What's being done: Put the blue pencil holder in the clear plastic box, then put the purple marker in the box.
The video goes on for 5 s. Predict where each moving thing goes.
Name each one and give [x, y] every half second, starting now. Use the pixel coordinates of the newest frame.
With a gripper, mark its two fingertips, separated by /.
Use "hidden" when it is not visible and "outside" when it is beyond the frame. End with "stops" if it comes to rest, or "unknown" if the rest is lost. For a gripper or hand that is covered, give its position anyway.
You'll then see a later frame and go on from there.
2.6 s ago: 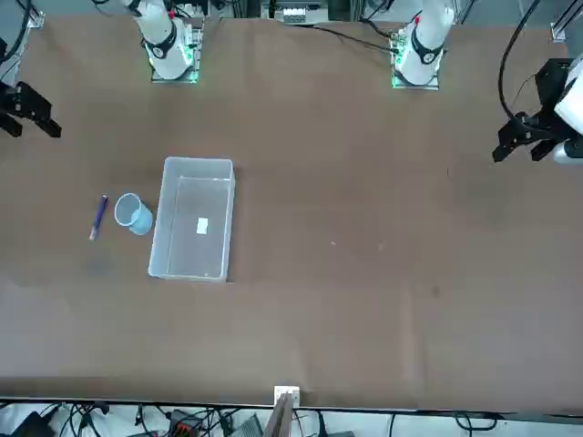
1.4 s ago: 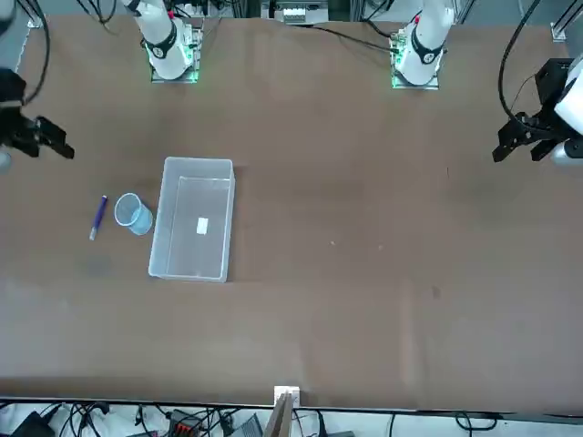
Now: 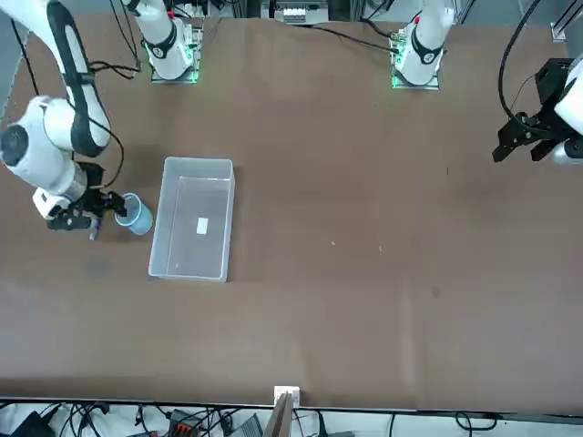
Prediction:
blue pencil holder: [133, 213] [133, 213] [127, 212] [122, 209] [136, 205] [182, 208] [201, 221] [207, 223] stops
left gripper: [125, 215]/[102, 216] [127, 216]/[113, 216] [120, 213]/[112, 213] [114, 210]/[109, 210] [128, 207]/[123, 207] [175, 210]/[169, 210] [196, 223]/[190, 223] [201, 225]/[196, 225] [202, 227]/[198, 227] [206, 228]/[201, 228] [209, 229]/[199, 230]

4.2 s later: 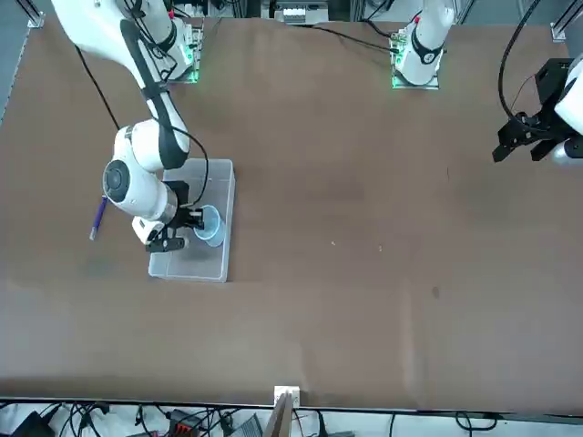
left gripper: [204, 228]/[200, 228] [208, 229]/[202, 229] [210, 229]/[195, 231] [170, 224]/[152, 224] [130, 218]/[108, 218] [101, 221]/[95, 219] [98, 226]/[89, 224] [105, 222]/[92, 219] [109, 220]/[93, 216] [108, 218]/[95, 215] [106, 217]/[97, 215]

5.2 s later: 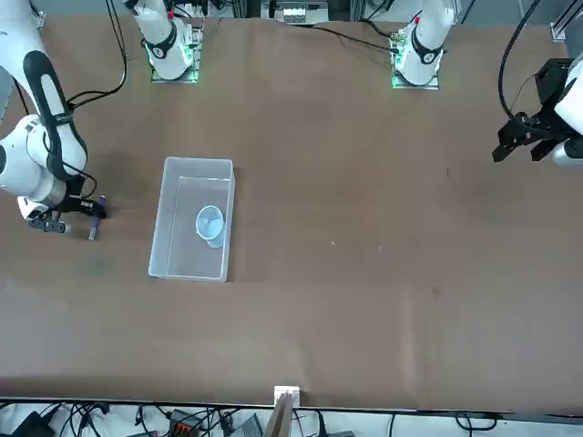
purple marker: [97, 218] [95, 218] [92, 216] [85, 208] [114, 206] [148, 208] [173, 211] [180, 218] [183, 222] stops
left gripper: [105, 217]/[97, 215] [102, 218]/[95, 217] [99, 216]/[92, 215] [93, 207]/[84, 206] [122, 204]/[113, 203] [155, 205]/[147, 205] [180, 209]/[172, 209] [186, 217]/[179, 217] [189, 220]/[182, 220] [191, 222]/[183, 222] [193, 222]/[182, 222]

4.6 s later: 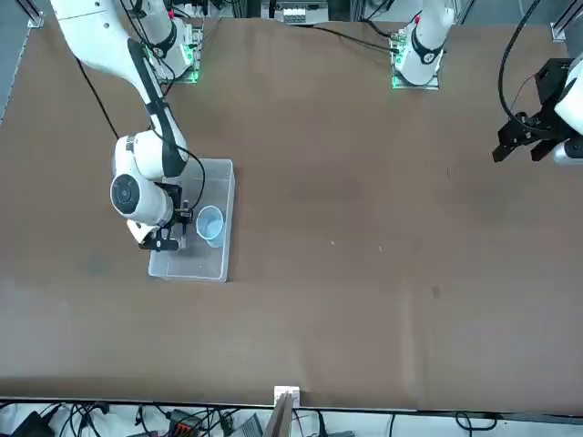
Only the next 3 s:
left gripper: [191, 222]/[183, 222] [194, 222]/[181, 222] [189, 223]/[175, 223] [167, 217]/[148, 215] [127, 196]/[98, 194] [75, 168]/[38, 167] [52, 150]/[12, 151]

